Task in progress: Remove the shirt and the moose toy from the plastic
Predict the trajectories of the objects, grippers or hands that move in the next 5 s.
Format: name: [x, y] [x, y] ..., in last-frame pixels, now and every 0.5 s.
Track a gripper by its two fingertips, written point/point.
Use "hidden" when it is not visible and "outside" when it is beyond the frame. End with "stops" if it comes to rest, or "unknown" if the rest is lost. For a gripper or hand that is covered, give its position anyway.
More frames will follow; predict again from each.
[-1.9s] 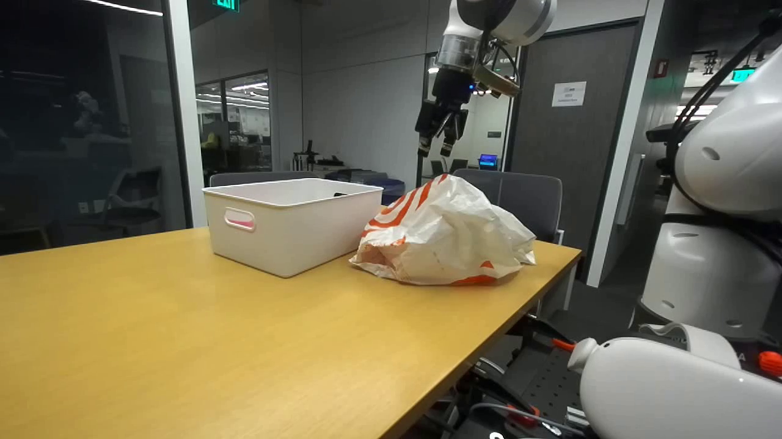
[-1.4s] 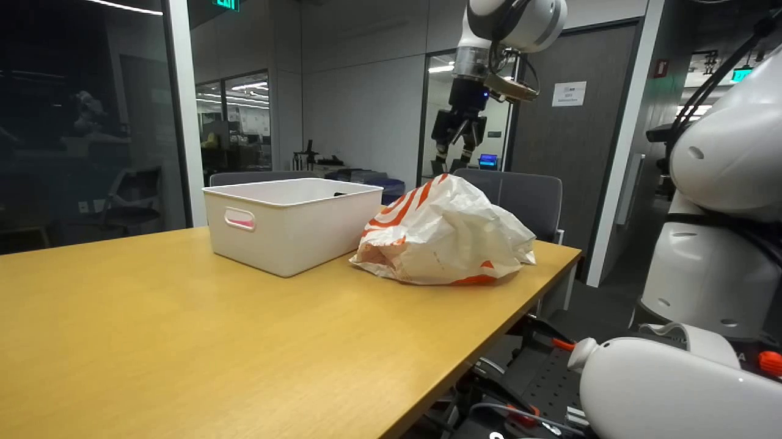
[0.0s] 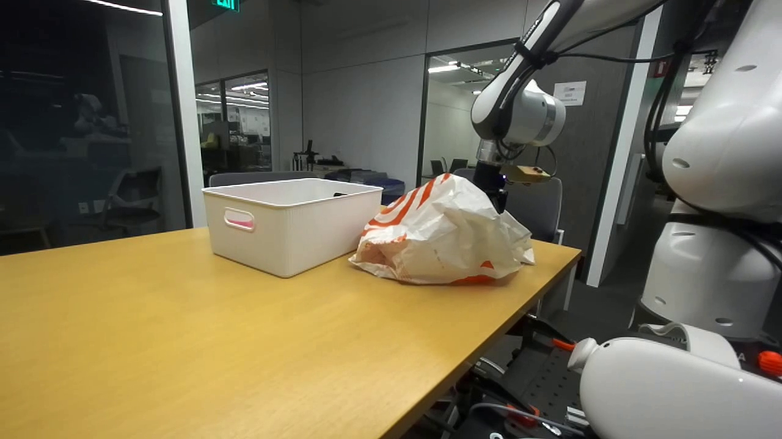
pale pink shirt: hidden hidden hidden hidden hidden [527, 190] [502, 138] [430, 102] [375, 95] [368, 168] [362, 241]
gripper: [487, 229]/[464, 231] [469, 224]/[457, 226] [467, 227]/[465, 228] [490, 232]/[488, 232] [530, 208]/[528, 208] [537, 150]/[536, 150] [526, 77]/[525, 77] [466, 12]/[465, 13] outside [358, 84]/[356, 85] [358, 143]/[347, 154]

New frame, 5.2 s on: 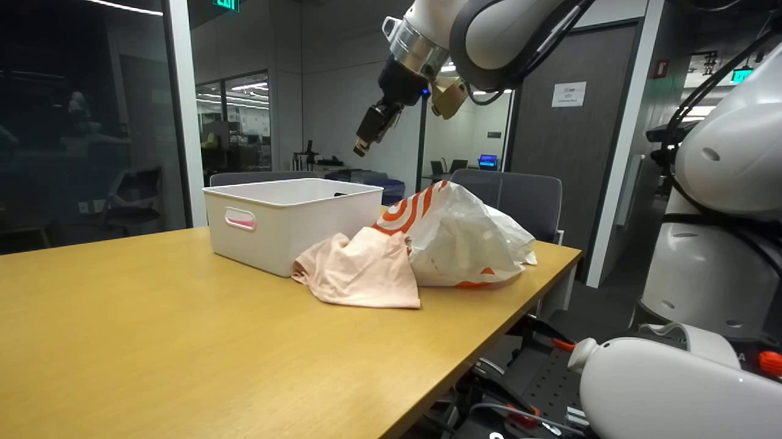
gripper: [372, 140]/[358, 153] [454, 147]/[435, 161] [515, 187]/[496, 199] [523, 218]/[506, 227] [514, 226]/[497, 232] [482, 239]/[463, 243] [453, 244]/[436, 243] [459, 266]/[446, 265] [457, 273]/[451, 273] [480, 271]/[471, 273] [480, 247]/[467, 252]

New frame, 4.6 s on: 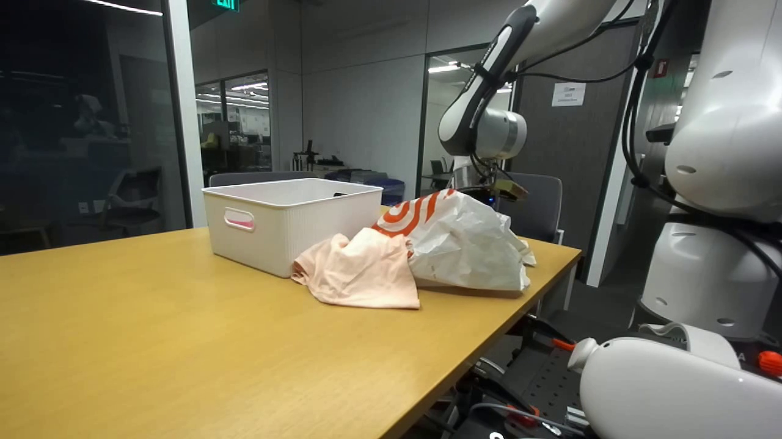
gripper: [484, 267]/[474, 269] [477, 242]/[464, 247] [465, 227]/[452, 235] [457, 224]/[444, 235] [453, 233]/[439, 244] [446, 235]/[432, 246] [442, 243]/[432, 250] [437, 248]/[435, 249] [439, 248]/[438, 249] [462, 244]/[461, 244] [503, 223]/[503, 223]

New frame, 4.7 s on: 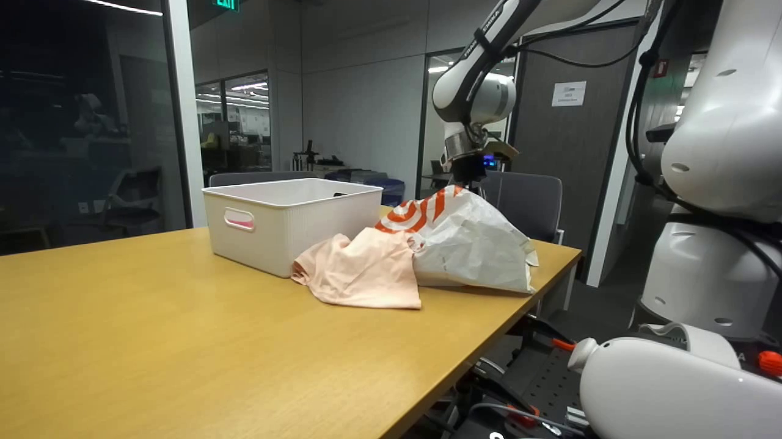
brown plush moose toy: hidden [510, 233] [513, 202] [516, 183] [518, 163] [521, 146] [524, 140] [475, 140] [379, 160] [334, 227] [329, 255]
white and red plastic bag: [452, 241] [460, 238] [464, 237] [466, 233] [467, 230] [468, 230] [466, 245] stops
gripper: [481, 234]/[480, 234] [521, 211]/[521, 211] [531, 175]/[531, 176] [531, 125]/[530, 126] [526, 102]/[525, 104] [550, 101]/[550, 104] [554, 95]/[554, 98] [502, 102]/[501, 104] [417, 135]/[416, 136] [368, 192]/[367, 194] [390, 191]/[380, 197]

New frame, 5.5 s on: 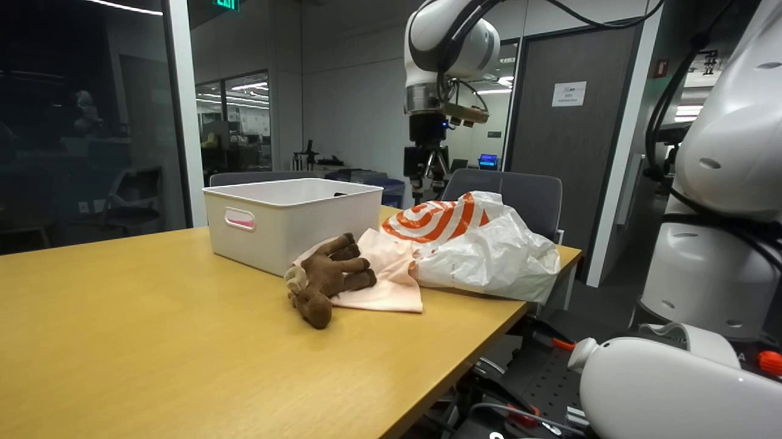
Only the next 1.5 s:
gripper: [437, 193]/[419, 198] [481, 183]/[458, 186] [503, 179]/[478, 179] [511, 168]/[484, 168]

